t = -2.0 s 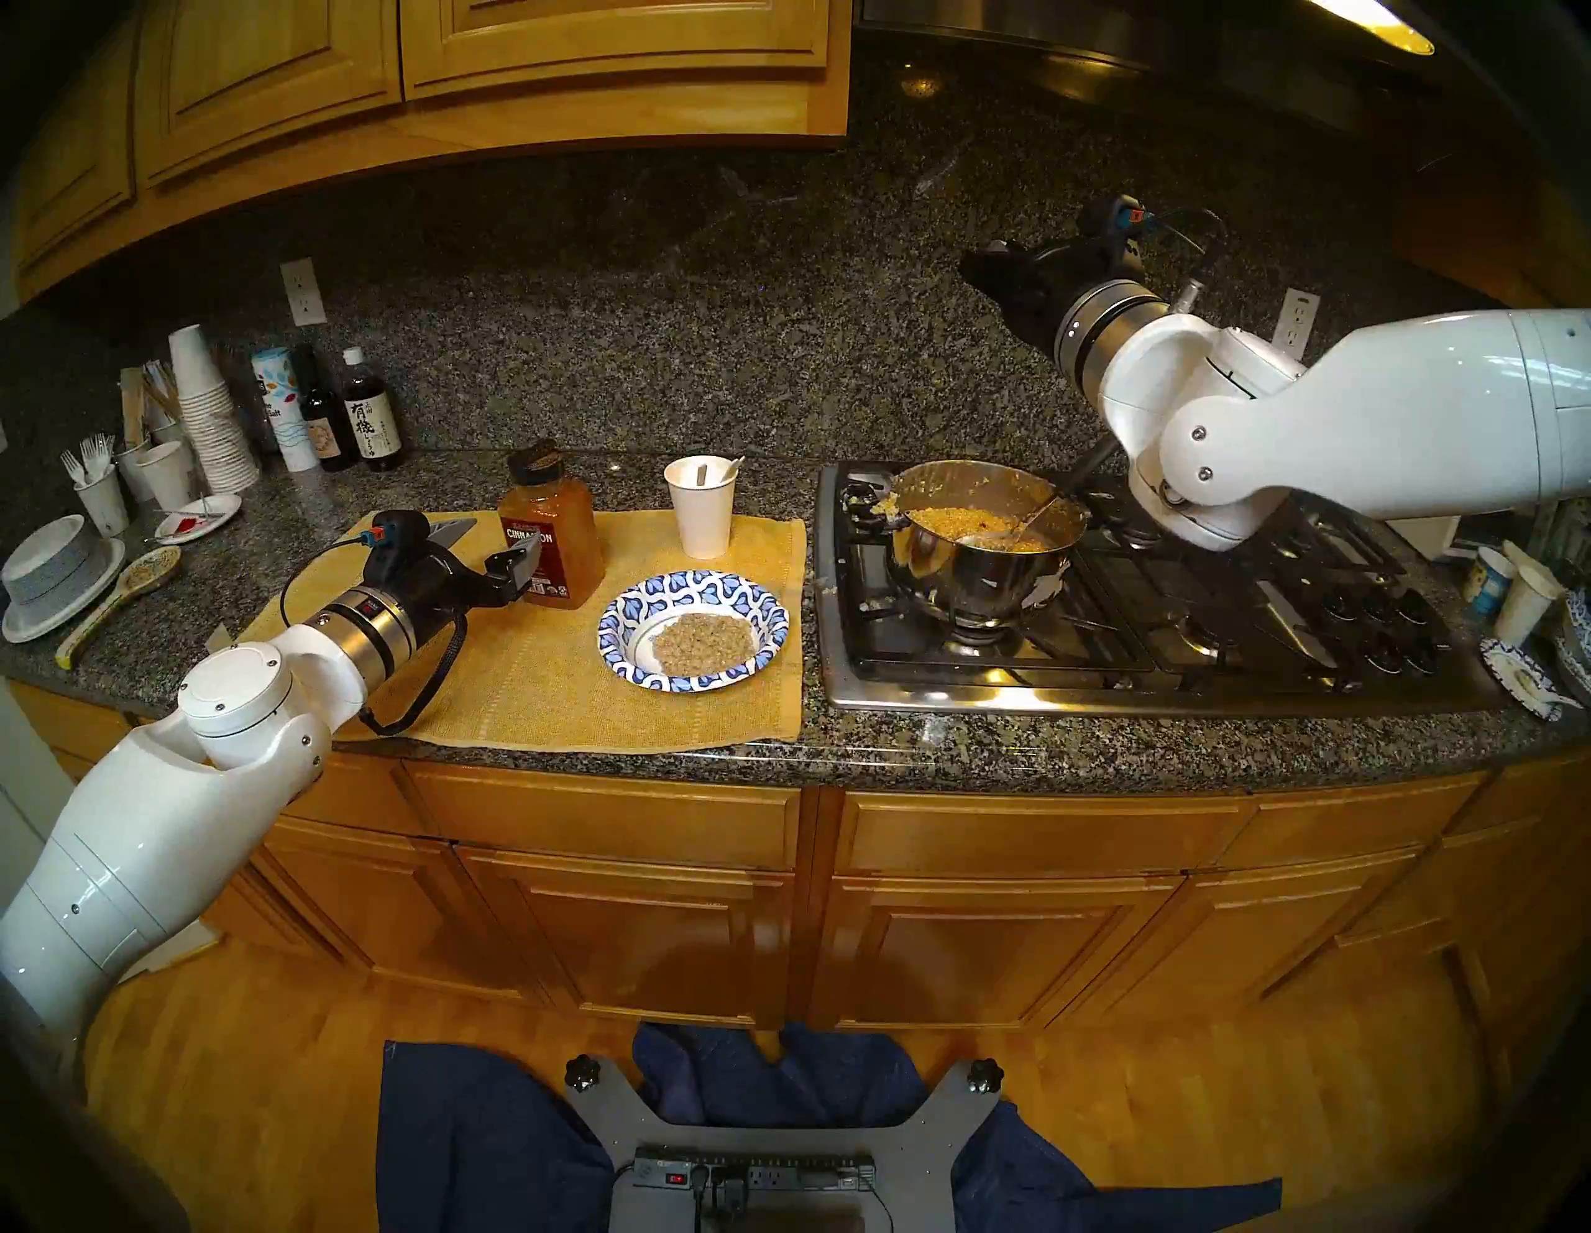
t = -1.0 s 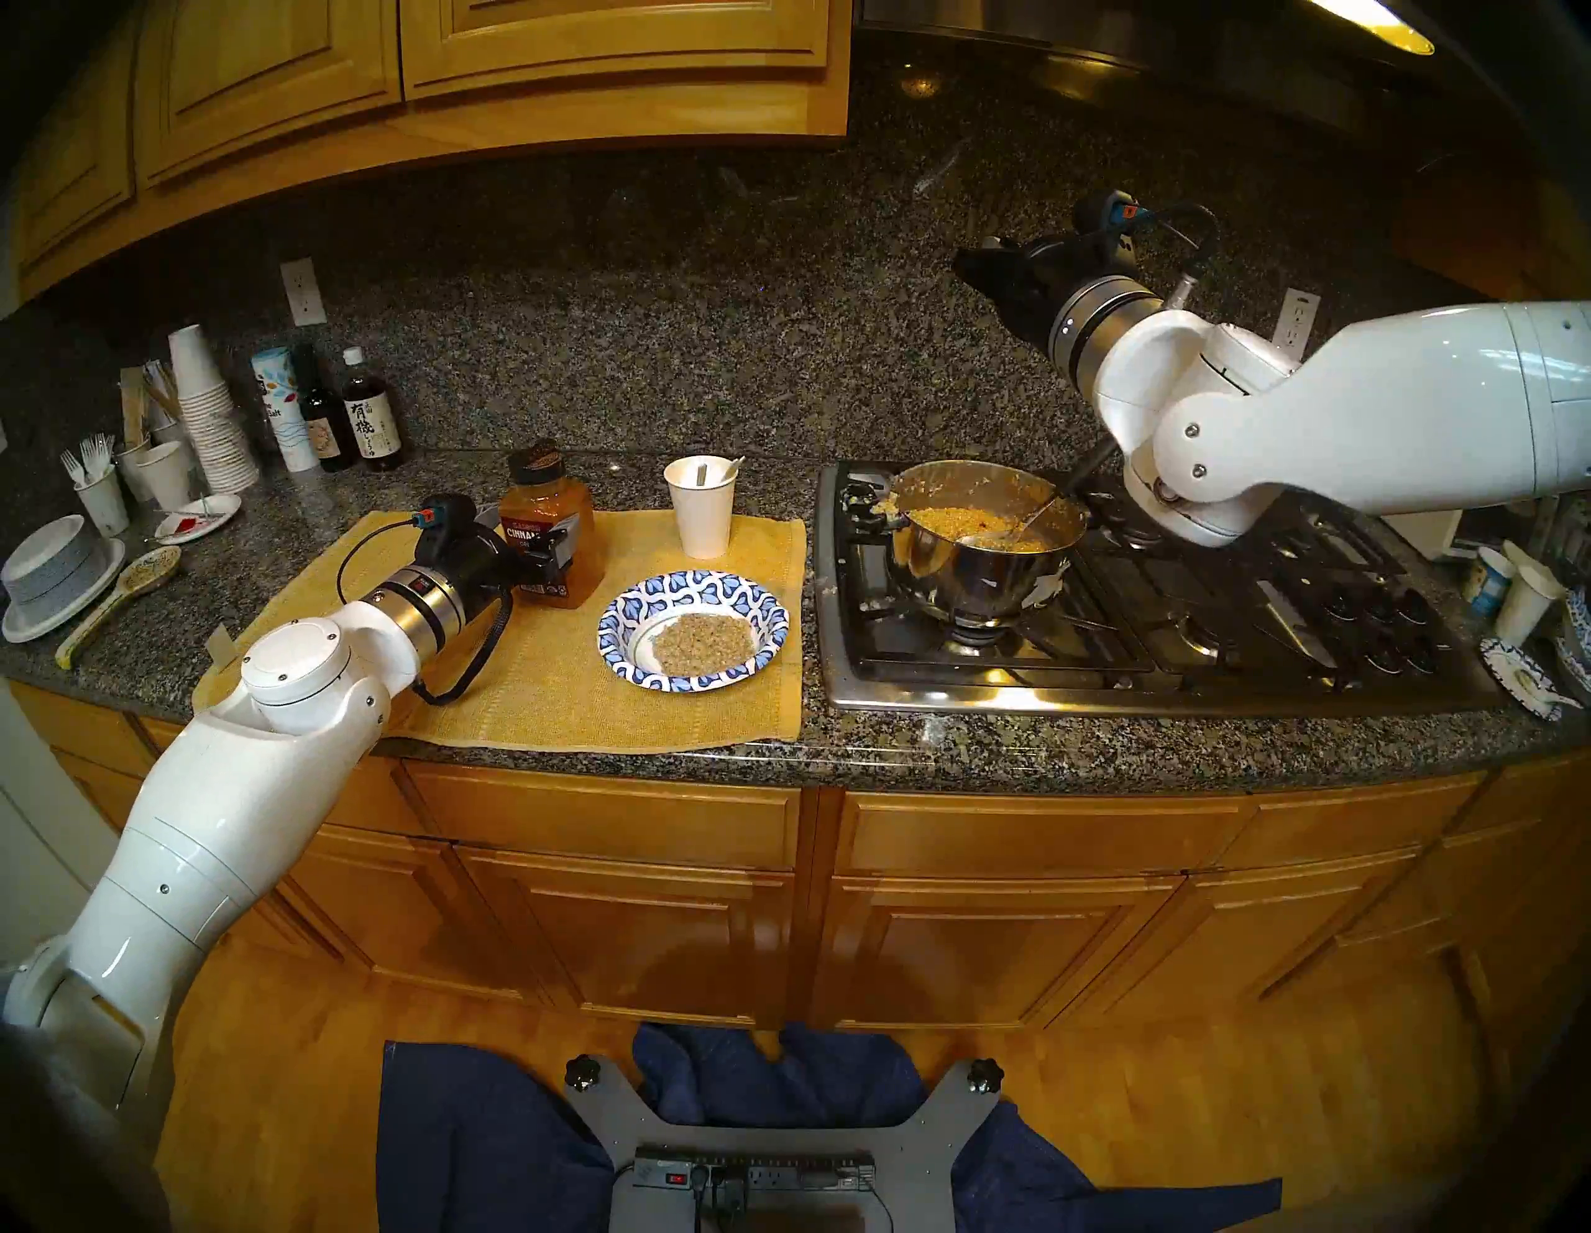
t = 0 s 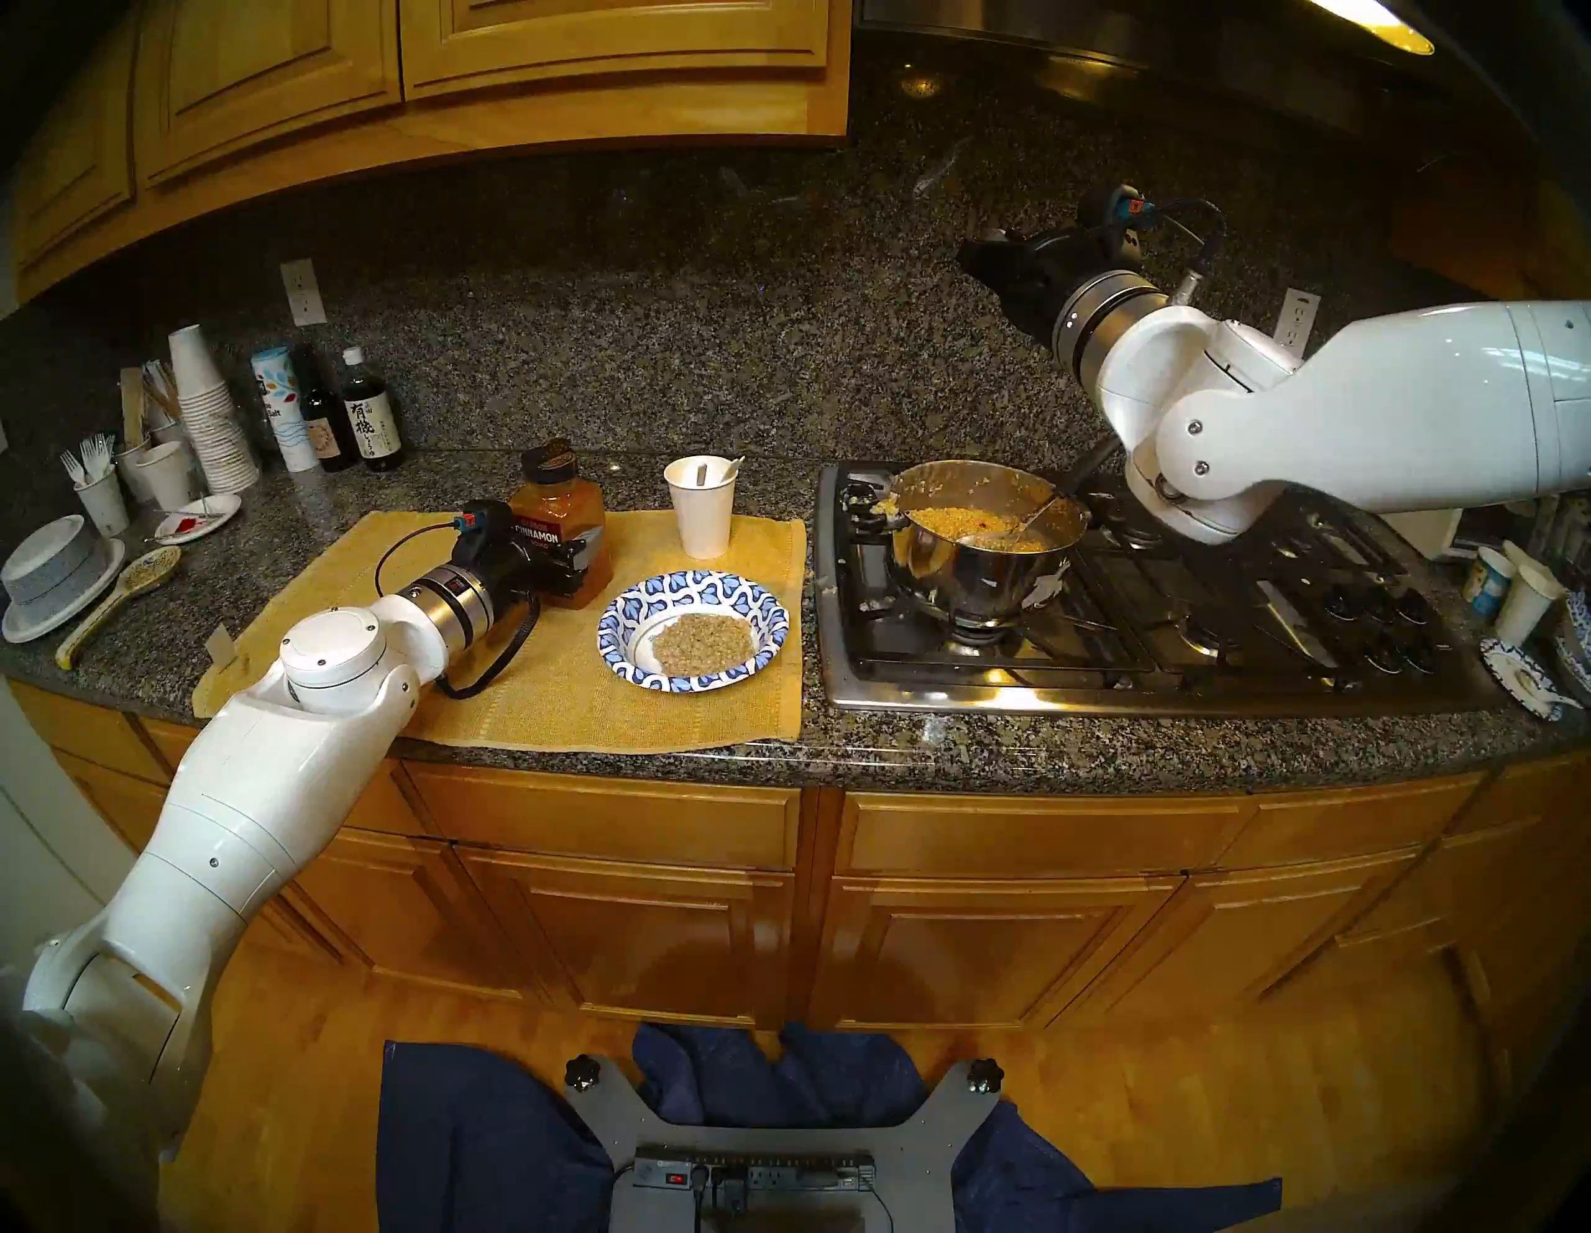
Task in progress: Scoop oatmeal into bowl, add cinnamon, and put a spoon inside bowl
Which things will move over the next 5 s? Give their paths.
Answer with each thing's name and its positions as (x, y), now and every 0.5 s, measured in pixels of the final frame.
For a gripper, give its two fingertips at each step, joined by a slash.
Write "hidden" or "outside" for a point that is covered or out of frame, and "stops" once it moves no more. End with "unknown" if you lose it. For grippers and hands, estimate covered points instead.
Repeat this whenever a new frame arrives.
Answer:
cinnamon jar with black lid: (562, 527) (560, 511) (561, 503) (564, 500) (577, 511) (589, 523) (601, 529) (609, 527) (617, 522) (626, 509) (636, 497)
robot's left gripper: (535, 524)/(577, 537) (527, 504)/(569, 521) (531, 488)/(575, 517) (534, 484)/(576, 524) (546, 490)/(581, 539) (563, 505)/(588, 559) (582, 505)/(594, 559) (598, 504)/(602, 556) (606, 506)/(601, 554) (619, 487)/(608, 531) (633, 477)/(618, 519)

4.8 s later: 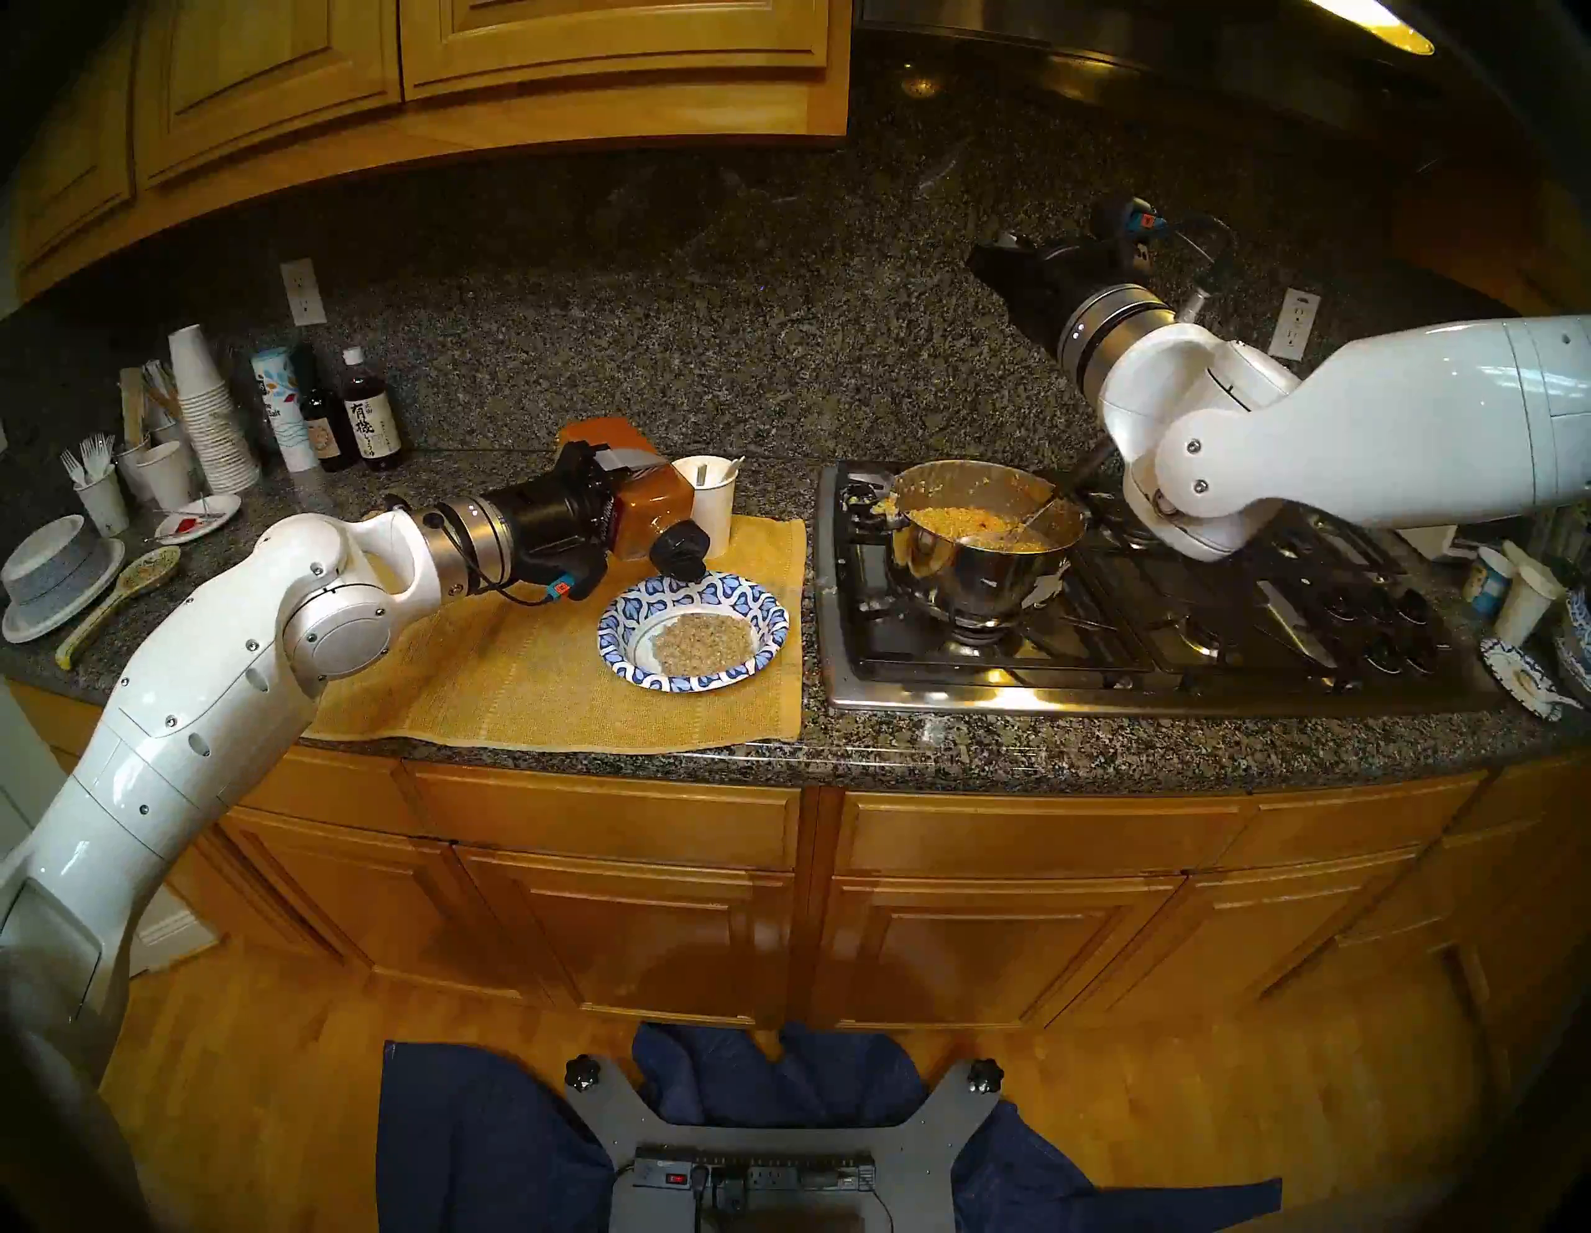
cinnamon jar with black lid: (634, 497) (640, 497) (645, 497) (639, 490) (622, 487) (592, 491) (562, 493) (538, 503) (534, 507) (540, 513) (545, 519)
robot's left gripper: (631, 476)/(617, 520) (631, 469)/(613, 508) (647, 485)/(627, 522) (630, 460)/(617, 505) (611, 448)/(617, 504) (571, 475)/(601, 528) (533, 468)/(576, 508) (506, 498)/(548, 524) (510, 499)/(551, 516) (516, 510)/(555, 520) (519, 519)/(559, 531)

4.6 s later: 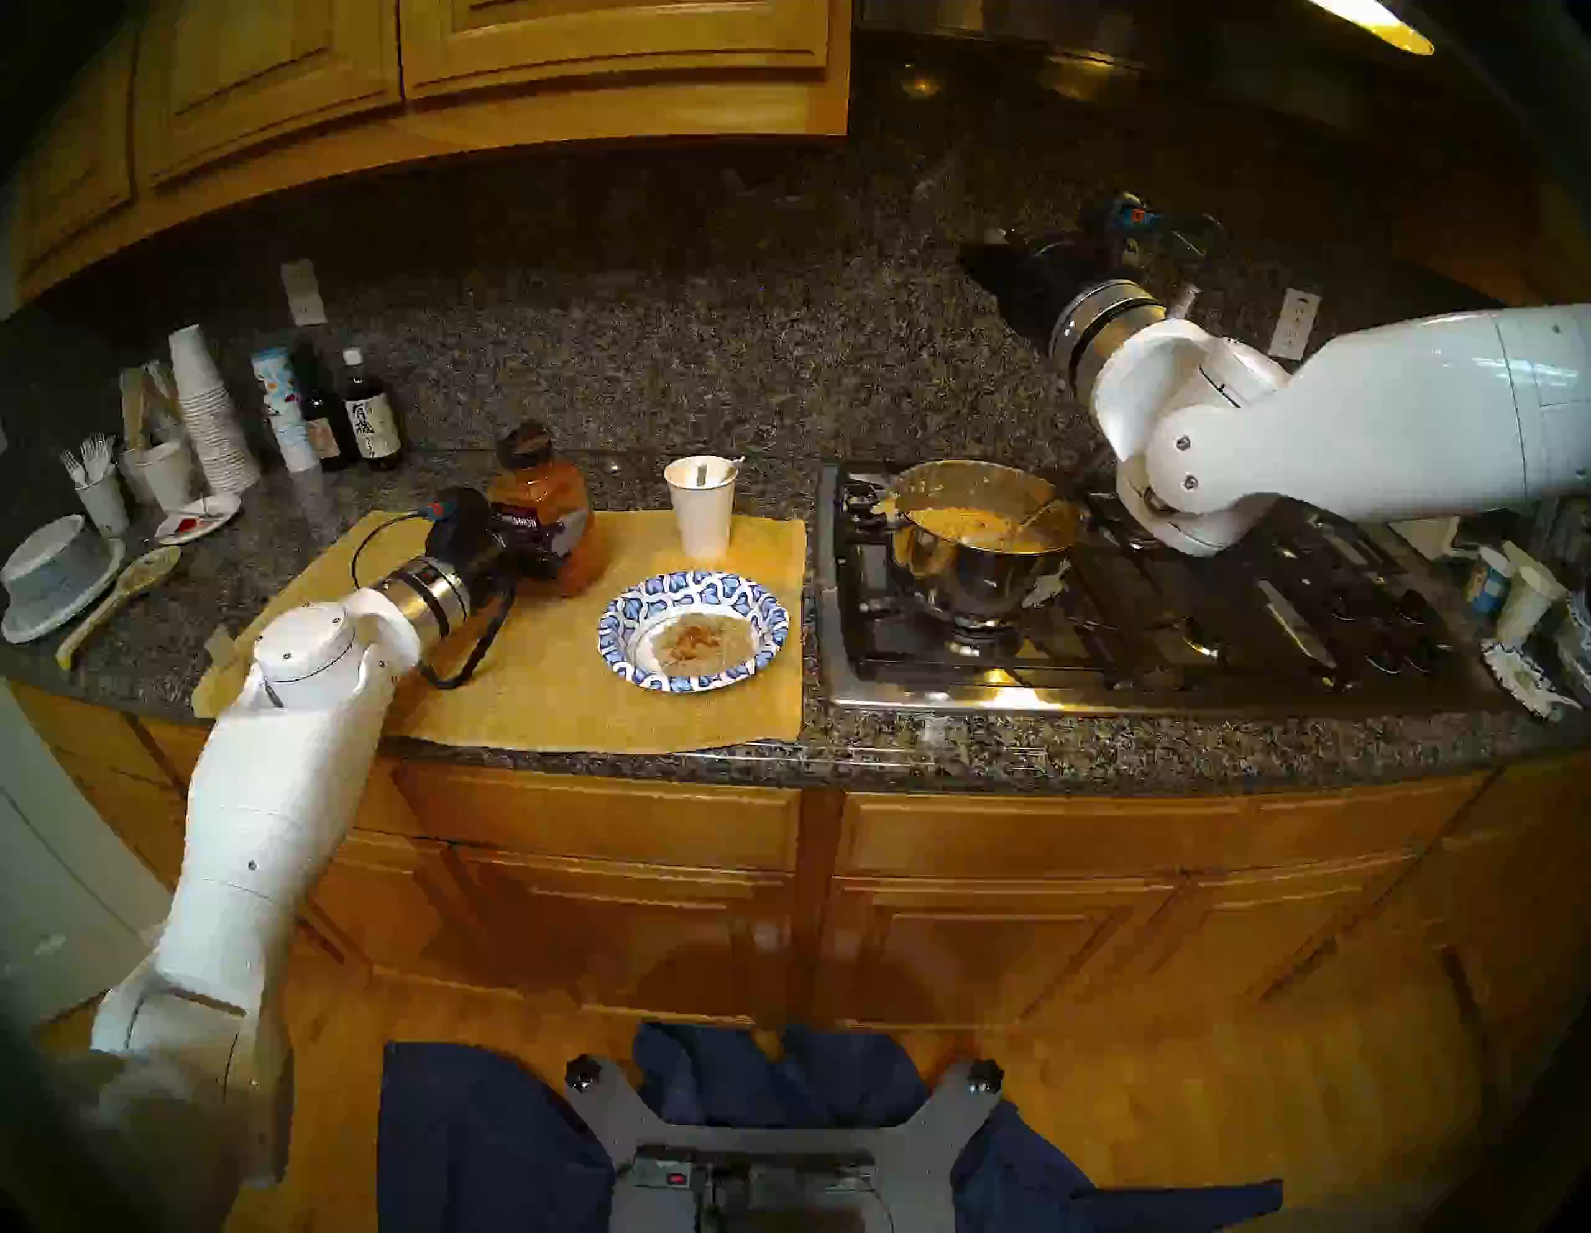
robot's left gripper: (518, 511)/(557, 521) (518, 521)/(559, 534) (520, 521)/(562, 535) (508, 496)/(564, 515) (491, 436)/(552, 458) (505, 378)/(567, 406) (613, 430)/(641, 446) (634, 467)/(664, 484) (647, 477)/(671, 491) (659, 467)/(683, 482) (665, 460)/(690, 475)
robot's right gripper: (1015, 246)/(1013, 245) (1017, 245)/(1015, 244) (1017, 246)/(1015, 245) (1017, 244)/(1015, 243) (1017, 241)/(1015, 240) (1017, 240)/(1015, 240) (1028, 246)/(1026, 245) (1045, 253)/(1043, 252) (1054, 255)/(1052, 254) stops

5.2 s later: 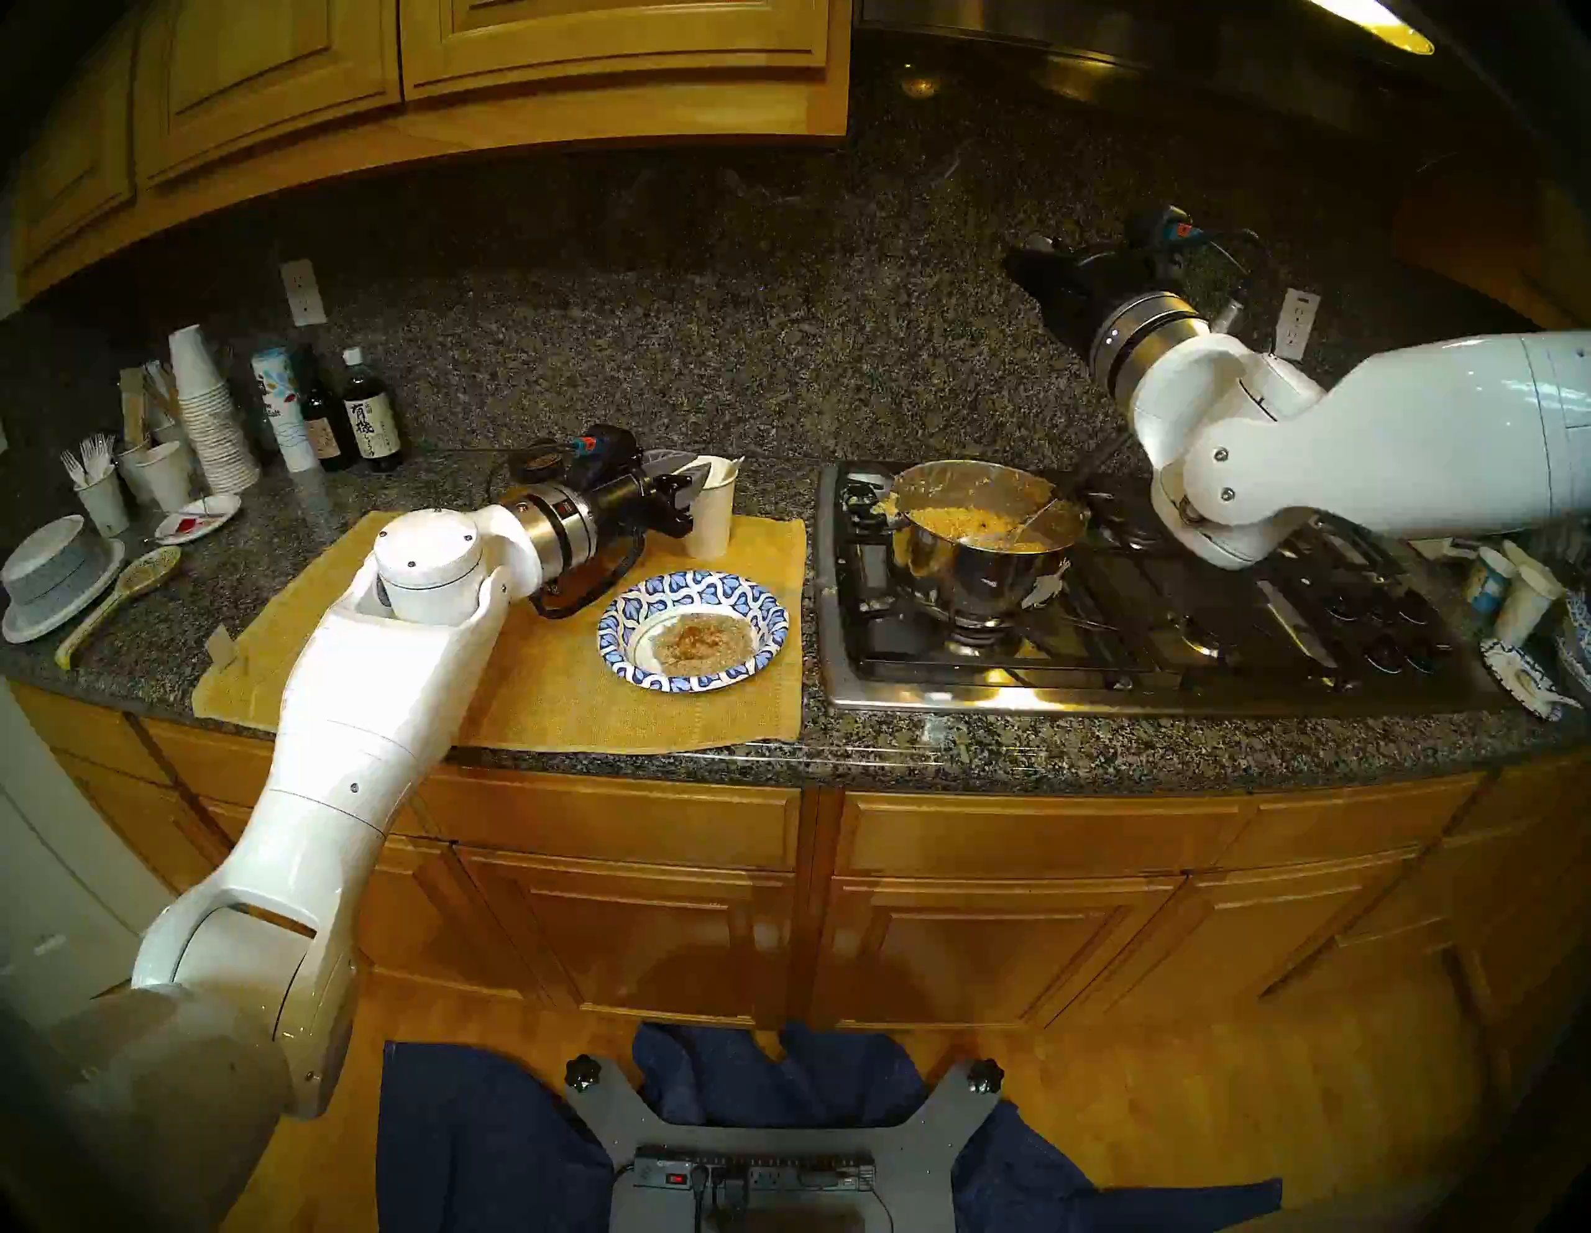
white plastic spoon: (716, 495) (716, 495) (716, 495) (715, 495) (711, 491) (700, 471) (685, 428) (663, 375) (651, 388) (651, 447) (654, 495)
robot's left gripper: (666, 460)/(690, 475) (668, 467)/(690, 481) (672, 471)/(692, 485) (676, 474)/(691, 484) (677, 471)/(680, 473) (670, 454)/(672, 455) (649, 404)/(651, 406) (606, 334)/(608, 335) (575, 343)/(576, 344) (574, 405)/(576, 405) (576, 458)/(578, 458)

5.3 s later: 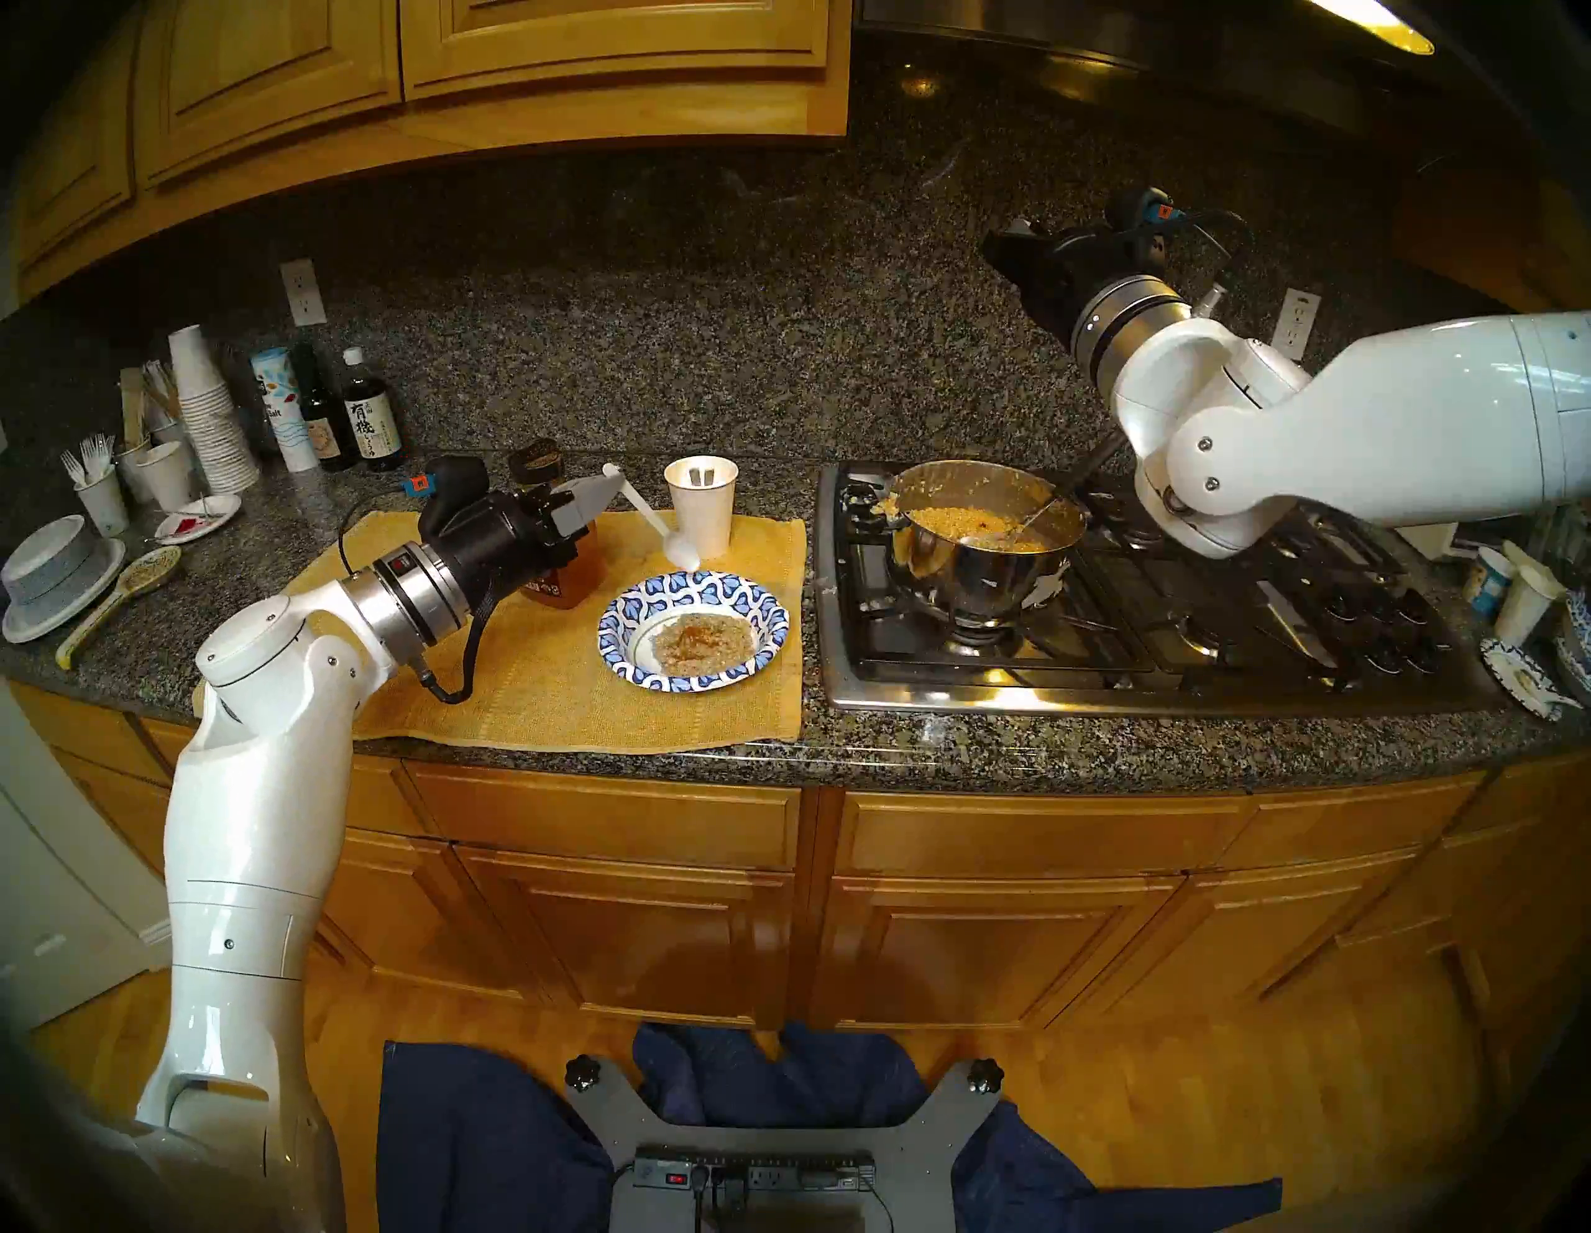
white plastic spoon: (656, 522) (674, 552) (669, 572) (671, 591) (664, 599) (660, 605) (654, 615) (648, 627) stops
robot's left gripper: (581, 492)/(583, 493) (601, 522)/(602, 523) (603, 549)/(605, 550) (606, 576)/(607, 578) (583, 590)/(585, 592) (572, 607)/(573, 608) (560, 614)/(568, 623) (534, 566)/(552, 585) (465, 416)/(511, 448) (448, 317)/(511, 339) (429, 277)/(501, 296)
robot's right gripper: (1040, 236)/(1038, 236) (1038, 232)/(1036, 231) (1032, 229)/(1030, 228) (1029, 230)/(1027, 229) (1028, 229)/(1026, 229) (1016, 225)/(1014, 224) stops

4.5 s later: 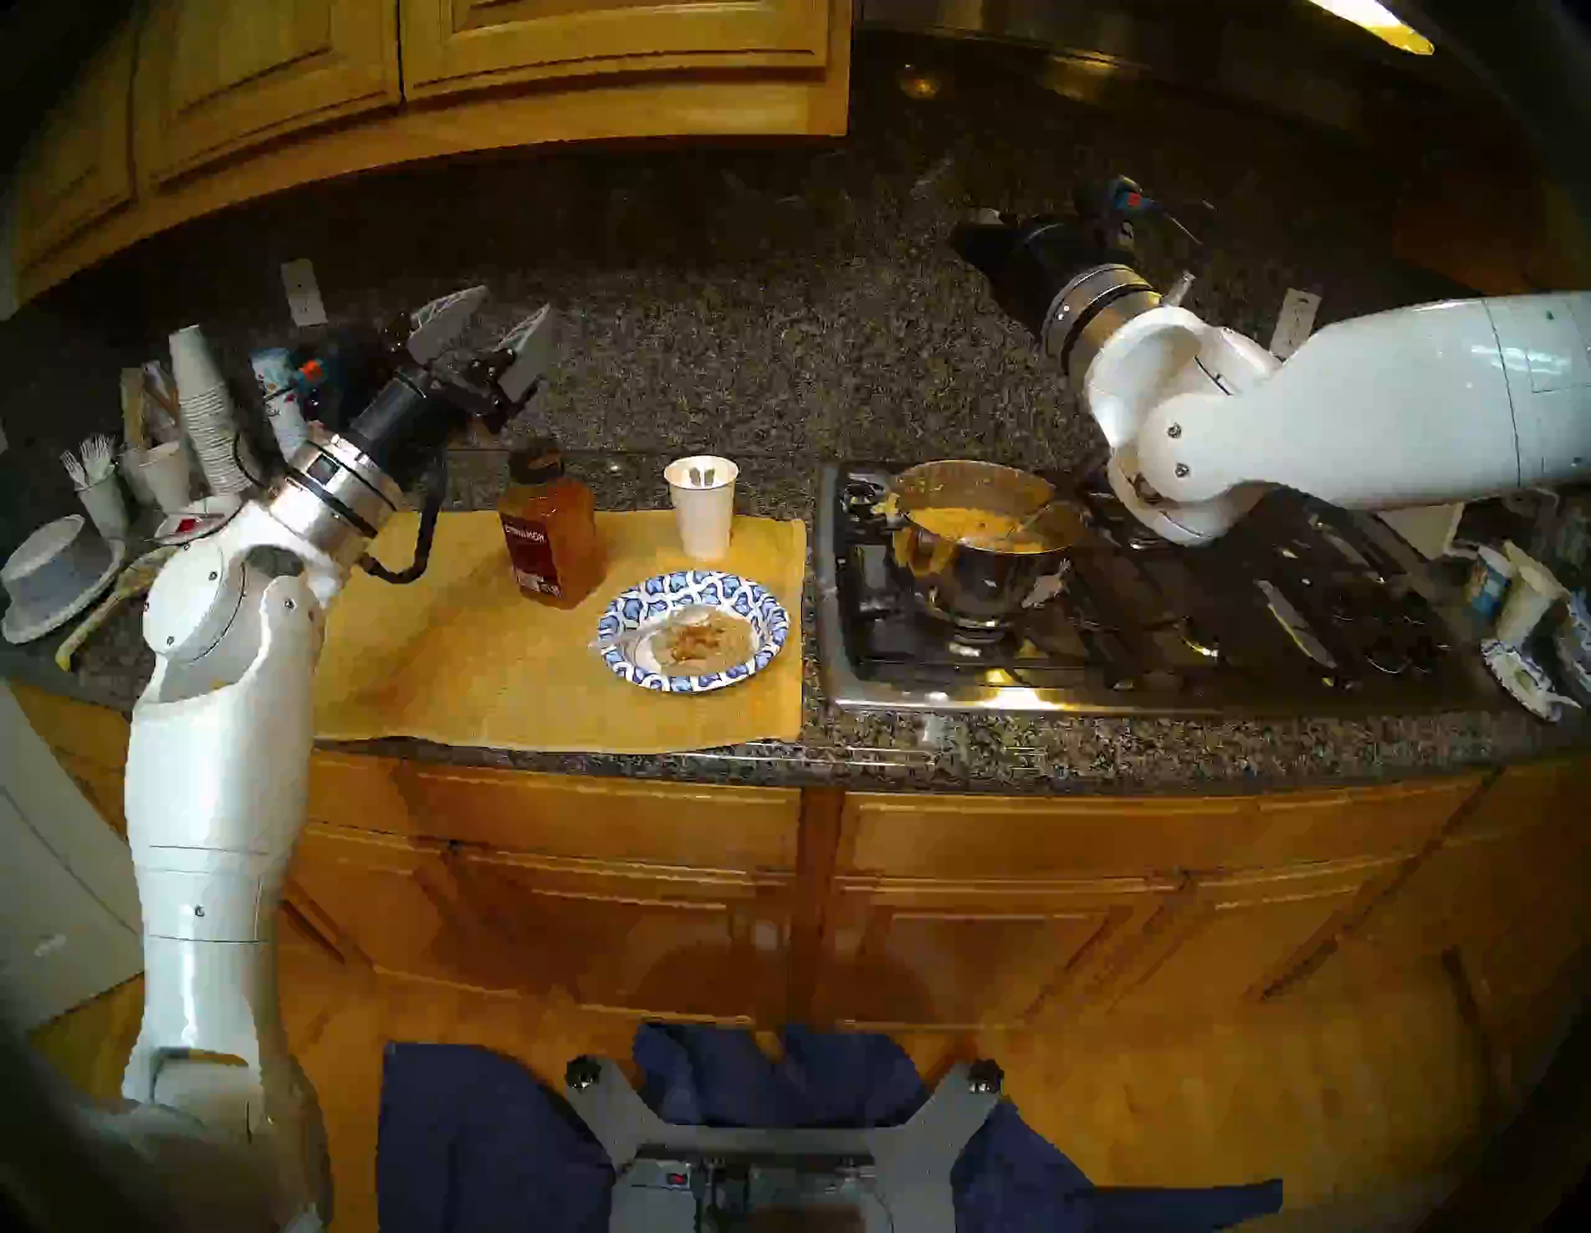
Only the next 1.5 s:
robot's left gripper: (448, 317)/(511, 339) (429, 277)/(501, 296) (421, 268)/(494, 286) unknown

